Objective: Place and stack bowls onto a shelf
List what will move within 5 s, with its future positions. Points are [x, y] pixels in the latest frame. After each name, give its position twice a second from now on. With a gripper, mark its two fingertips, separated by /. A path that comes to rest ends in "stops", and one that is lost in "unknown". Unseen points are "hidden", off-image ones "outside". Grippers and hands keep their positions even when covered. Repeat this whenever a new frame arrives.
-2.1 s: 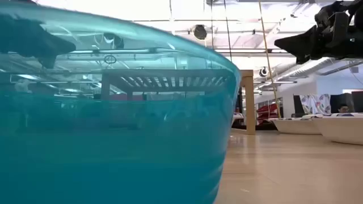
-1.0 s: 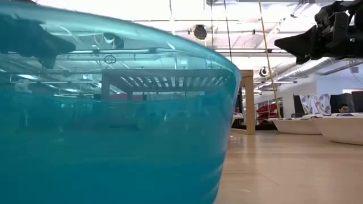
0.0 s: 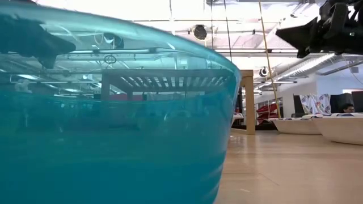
robot's right gripper: [277, 36]/[277, 36] [277, 37]/[277, 37] [278, 56]/[278, 56] [270, 31]/[270, 31] [249, 28]/[249, 28] [233, 34]/[233, 36] [232, 41]/[231, 46] [229, 63]/[232, 70] [221, 84]/[224, 91] [220, 100]/[224, 106] [227, 105]/[231, 111]

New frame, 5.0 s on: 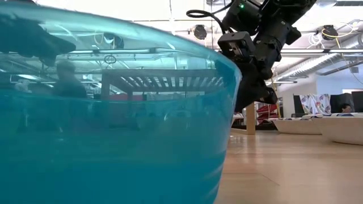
blue-patterned paper bowl: [190, 125] [190, 125] [190, 125] [190, 125] [190, 125] [189, 125] [180, 125] [169, 125] [164, 125] stops
robot's right gripper: [227, 105]/[231, 111] [227, 105]/[231, 111] [227, 105]/[231, 111] [229, 110]/[233, 115] [230, 113]/[234, 118] [222, 108]/[226, 114] [212, 119]/[215, 126] [208, 116]/[211, 123] [206, 91]/[208, 99] [221, 110]/[225, 117] [223, 110]/[227, 116]

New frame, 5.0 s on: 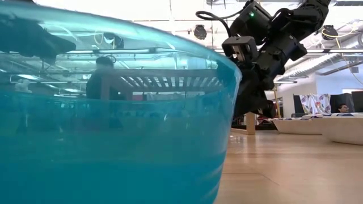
blue-patterned paper bowl: [164, 125] [163, 125] [159, 125] [157, 125] [151, 125] [144, 125] [141, 125] stops
robot's left gripper: [75, 45]/[74, 44] [75, 45]/[74, 44] [75, 45]/[74, 44] [75, 45]/[74, 44] [75, 45]/[74, 44] [75, 45]/[74, 44] [75, 45]/[74, 44] [76, 35]/[75, 34] stops
robot's right gripper: [223, 110]/[227, 116] [216, 117]/[219, 124] [207, 108]/[211, 115] [209, 113]/[212, 120] [202, 109]/[205, 117] [197, 110]/[199, 118] [196, 109]/[198, 118] [193, 106]/[196, 115] [192, 107]/[195, 116] [192, 110]/[195, 118] [192, 110]/[195, 118]

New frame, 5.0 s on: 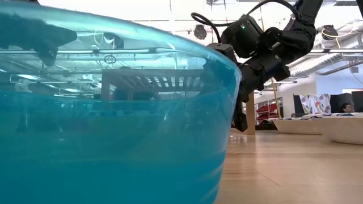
blue-patterned paper bowl: [140, 125] [140, 125] [140, 125] [138, 125] [135, 125] [132, 125] stops
robot's right gripper: [192, 110]/[195, 118] [193, 108]/[195, 116] [191, 114]/[193, 122] [190, 111]/[193, 120] [185, 106]/[188, 114] [188, 105]/[190, 114] [188, 109]/[191, 117] [173, 46]/[173, 56] [188, 40]/[189, 47] [177, 47]/[179, 54] [159, 76]/[162, 83]

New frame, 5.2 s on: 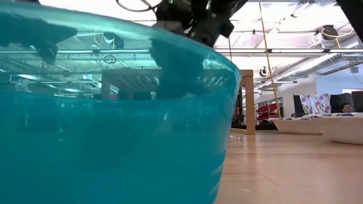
robot's right gripper: [160, 100]/[165, 106] [156, 100]/[161, 105] [157, 99]/[161, 103] [128, 70]/[131, 76] [129, 69]/[135, 81] [149, 88]/[154, 97] [161, 94]/[166, 102] [170, 99]/[174, 107] [172, 107]/[176, 113] [171, 107]/[176, 113] [168, 115]/[173, 121]

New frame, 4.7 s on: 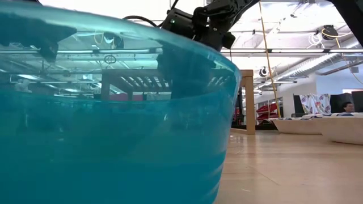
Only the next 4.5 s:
blue-patterned paper bowl: [130, 125] [130, 125] [123, 111] [126, 103] [157, 65] [187, 35] [206, 38] [212, 57] [210, 64] [210, 64]
paper bowl with patterned rim: [351, 129] [351, 129] [351, 129] [351, 129] [350, 129] [348, 129] [345, 129] stops
robot's right gripper: [173, 114]/[177, 120] [163, 118]/[168, 125] [159, 124]/[160, 125] [163, 104]/[163, 104] [194, 48]/[194, 48] [213, 17]/[213, 17] [221, 29]/[221, 29] [224, 56]/[224, 56] [226, 65]/[226, 65] [224, 64]/[225, 65]

